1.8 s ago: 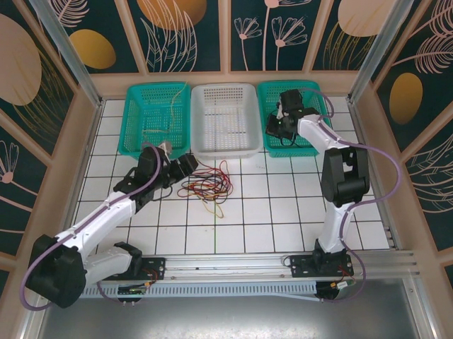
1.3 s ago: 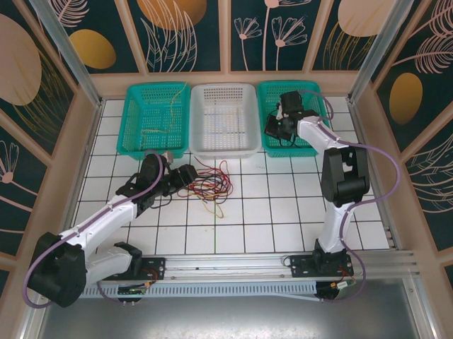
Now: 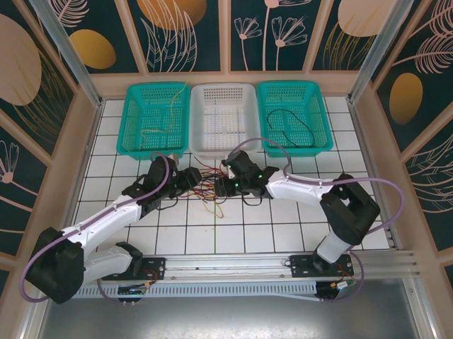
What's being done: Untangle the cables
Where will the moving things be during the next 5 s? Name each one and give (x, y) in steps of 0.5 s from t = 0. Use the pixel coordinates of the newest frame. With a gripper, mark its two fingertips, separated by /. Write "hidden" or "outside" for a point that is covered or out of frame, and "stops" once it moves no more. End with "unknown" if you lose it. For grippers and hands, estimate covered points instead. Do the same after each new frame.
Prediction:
black cable: (207, 184) (207, 184) (207, 184) (209, 184) (214, 169) (223, 145) (231, 120) (227, 126) (225, 124) (224, 127) (223, 128)
robot's left gripper: (189, 181)/(199, 175) (188, 179)/(197, 173) (190, 179)/(199, 173) (192, 179)/(201, 172) (199, 179)/(206, 173) (199, 182)/(204, 178) (195, 176)/(204, 169) (192, 115)/(203, 110) (208, 112)/(218, 110) (202, 119)/(211, 116) (208, 115)/(212, 114)
robot's right gripper: (217, 189)/(226, 187) (217, 187)/(224, 186) (219, 186)/(226, 184) (222, 187)/(223, 187) (214, 176)/(214, 176) (215, 147)/(215, 147) (245, 116)/(245, 116) (240, 117)/(240, 117) (233, 120)/(233, 120) (235, 118)/(235, 118) (230, 123)/(230, 123)

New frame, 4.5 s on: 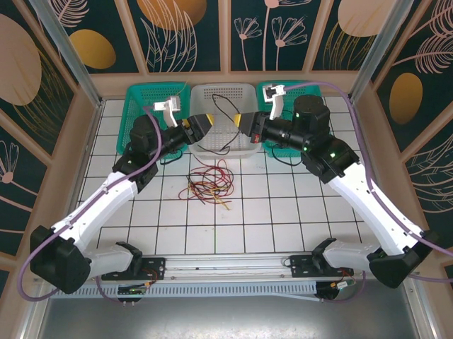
black cable: (224, 127) (223, 128) (223, 129) (223, 129) (245, 112) (285, 102) (282, 132) stops
robot's left gripper: (202, 119)/(211, 116) (208, 115)/(212, 114) (203, 117)/(203, 117) (198, 133)/(198, 133) (186, 130)/(205, 138) (184, 146)/(202, 148) (188, 158)/(205, 156) (197, 183)/(207, 180) (191, 181)/(201, 178) (184, 188)/(189, 185) (191, 195)/(195, 192)
robot's right gripper: (235, 118)/(235, 118) (230, 123)/(230, 123) (233, 118)/(233, 118) (235, 110)/(235, 110) (258, 86)/(258, 86) (301, 78)/(304, 82) (302, 108)/(311, 116) (241, 164)/(252, 166) (230, 181)/(238, 182) (223, 176)/(230, 177) (222, 169)/(228, 169)

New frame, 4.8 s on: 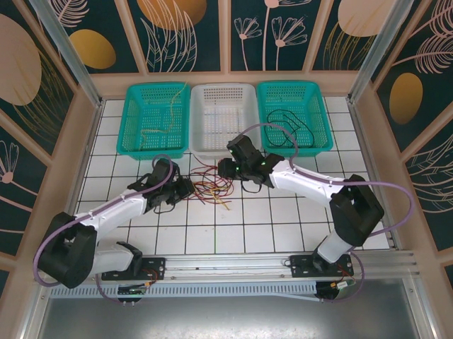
red cable: (206, 185) (206, 185) (206, 185) (209, 179) (214, 162) (218, 136) (220, 119) (221, 112) (225, 113) (228, 114) (226, 120)
black cable: (210, 184) (210, 184) (210, 184) (213, 182) stops
red cable: (213, 182) (213, 182) (213, 182) (213, 182) (213, 183) (212, 185) (204, 190) (201, 192) stops
yellow cable: (210, 191) (210, 191) (210, 191) (211, 189) (214, 186) (218, 185) (213, 195) (212, 199) stops
robot's left gripper: (188, 191)/(192, 189) (195, 196)/(199, 194) (196, 193)/(200, 191) (195, 183)/(195, 183) (209, 144)/(209, 144) (210, 116)/(210, 116) (205, 94)/(205, 94) (206, 89)/(206, 89) (210, 92)/(210, 92) (206, 93)/(207, 93) (199, 127)/(199, 127)
robot's right gripper: (221, 170)/(228, 170) (223, 170)/(229, 170) (224, 169)/(228, 170) (224, 164)/(228, 164) (212, 150)/(224, 149) (209, 148)/(222, 146) (209, 148)/(221, 146) (220, 139)/(231, 135) (213, 137)/(223, 133) (226, 130)/(227, 129) (240, 118)/(241, 118)

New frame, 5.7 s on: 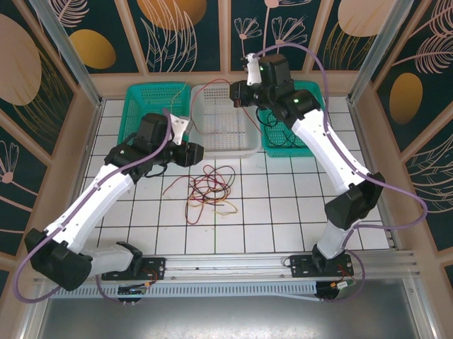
red cable: (220, 108) (220, 99) (222, 115) (224, 124) stops
robot's left gripper: (191, 148)/(202, 151) (152, 129)/(177, 127) (153, 133)/(177, 127) (161, 151)/(182, 144) (170, 165)/(186, 158) (171, 178)/(185, 170) (171, 177)/(185, 170) (173, 176)/(186, 169) stops
robot's right gripper: (231, 91)/(231, 91) (230, 82)/(230, 82) (227, 85)/(232, 86) (231, 94)/(241, 98) (215, 166)/(225, 165) (213, 179)/(220, 178) (222, 177)/(231, 175) (231, 175)/(236, 175) (232, 179)/(237, 179) (232, 181)/(239, 181) (231, 179)/(235, 180)

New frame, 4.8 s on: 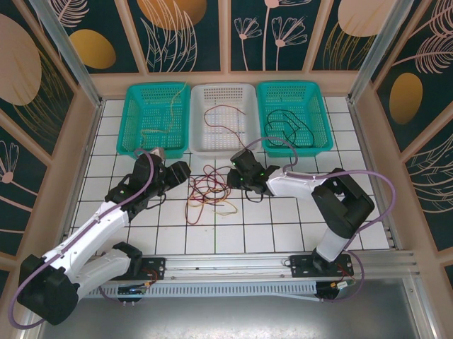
black cable: (217, 183) (213, 169) (209, 155) (205, 141) (207, 143) (212, 140) (219, 128) (225, 120) (225, 118) (223, 117) (220, 115)
yellow cable: (212, 199) (212, 193) (213, 186) (214, 180) (220, 192) (223, 199) stops
robot's left gripper: (175, 175)/(187, 168) (175, 173)/(187, 167) (181, 168)/(193, 161) (186, 140)/(194, 137) (186, 124)/(186, 124) (199, 152)/(199, 152) (197, 154)/(206, 157) (208, 149)/(210, 149) (216, 143)/(217, 143) (219, 143)/(219, 143) (234, 161)/(234, 161)
robot's right gripper: (231, 179)/(236, 180) (232, 180)/(233, 180) (226, 164)/(226, 164) (216, 137)/(216, 137) (224, 136)/(224, 136) (228, 126)/(228, 126) (233, 110)/(233, 110) (253, 94)/(253, 94) (245, 100)/(245, 100) (241, 97)/(241, 97) (232, 97)/(232, 97)

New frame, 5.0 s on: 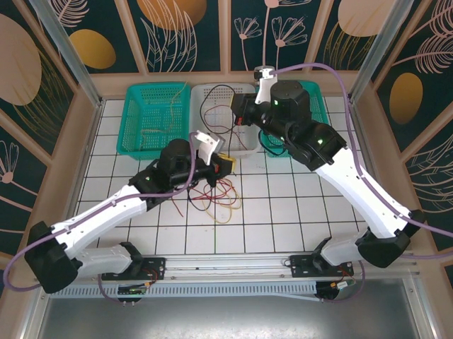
black cable: (220, 115) (219, 118) (239, 122) (265, 126) (291, 131) stops
robot's left gripper: (234, 161)/(234, 161) (233, 163)/(234, 164) (203, 155)/(220, 164) (184, 153)/(205, 154) (174, 167)/(195, 162) (171, 193)/(184, 185) (177, 209)/(184, 202) (186, 207)/(194, 198) (193, 197)/(193, 197) (195, 180)/(195, 180) (193, 170)/(193, 170)
robot's right gripper: (233, 97)/(233, 97) (228, 103)/(228, 103) (274, 84)/(274, 84) (305, 81)/(308, 82) (267, 112)/(279, 114) (218, 170)/(228, 167) (210, 184)/(219, 181) (212, 181)/(221, 179) (219, 170)/(228, 169) (228, 156)/(236, 156) (220, 156)/(229, 156)

